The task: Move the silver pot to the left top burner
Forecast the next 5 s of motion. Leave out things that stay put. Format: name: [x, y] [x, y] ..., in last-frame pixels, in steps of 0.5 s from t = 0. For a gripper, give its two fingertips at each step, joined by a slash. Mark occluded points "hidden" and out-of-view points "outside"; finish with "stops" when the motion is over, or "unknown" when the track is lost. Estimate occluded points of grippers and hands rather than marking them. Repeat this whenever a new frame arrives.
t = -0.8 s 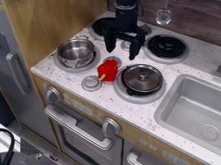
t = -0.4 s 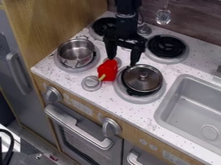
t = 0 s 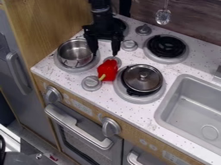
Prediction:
silver pot: [76, 52] [76, 52] [76, 53] [78, 51] [92, 42] [105, 33] [107, 28] [107, 25] stops
black robot gripper: [95, 55]/[114, 55] [83, 44]/[102, 46] [80, 52]/[98, 55] [83, 54]/[97, 57] [98, 47]/[107, 50] [113, 40]/[118, 43] [116, 36]/[119, 39] [115, 33]/[118, 35] [113, 33]/[117, 36] [110, 30]/[121, 38] [102, 28]/[115, 36]

